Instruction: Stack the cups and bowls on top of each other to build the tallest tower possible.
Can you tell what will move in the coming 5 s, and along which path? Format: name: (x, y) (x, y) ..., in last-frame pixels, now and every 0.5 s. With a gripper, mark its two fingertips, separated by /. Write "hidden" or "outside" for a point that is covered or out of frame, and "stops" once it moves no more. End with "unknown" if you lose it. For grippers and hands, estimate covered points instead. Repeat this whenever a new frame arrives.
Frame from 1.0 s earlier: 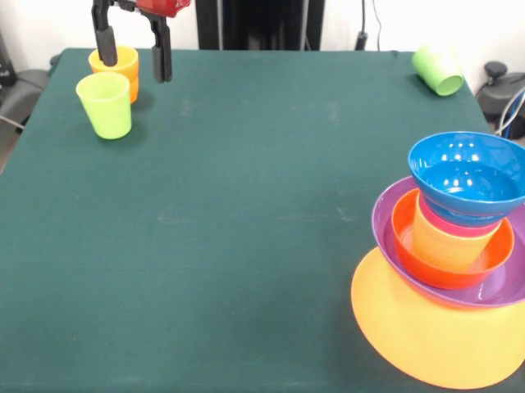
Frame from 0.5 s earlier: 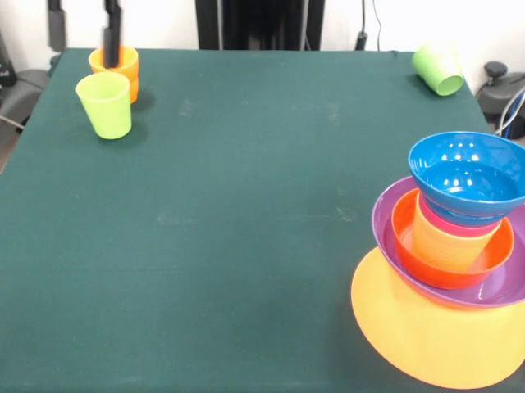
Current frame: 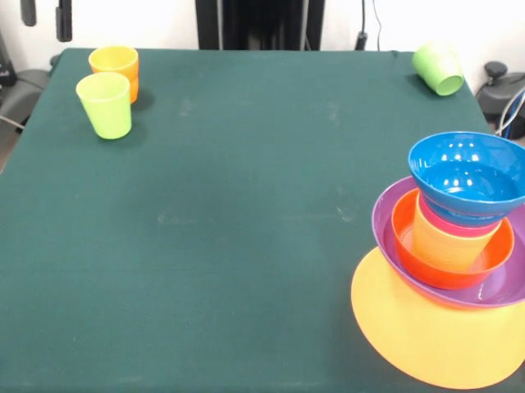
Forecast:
robot gripper: (30, 25)/(64, 40) (70, 38)/(98, 52) (99, 52)/(131, 64) (126, 78)/(161, 85) (126, 97)/(162, 102) (109, 102)/(150, 108) (104, 99)/(143, 106) (95, 97)/(133, 105) (91, 95)/(125, 106) (95, 94)/(128, 103) (108, 91)/(124, 103)

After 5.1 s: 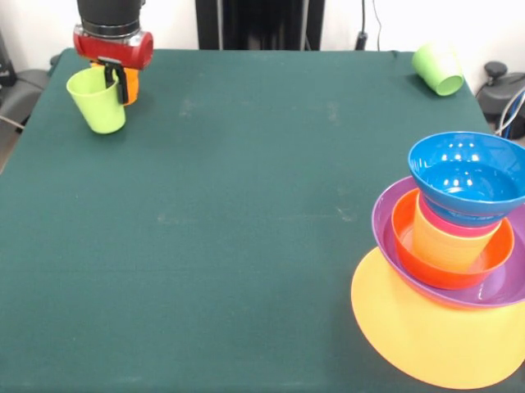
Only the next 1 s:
light green cup: (97, 99) (117, 84) (151, 75)
robot gripper: (111, 90)/(123, 103) (133, 78)/(145, 88) (171, 69)/(184, 79)

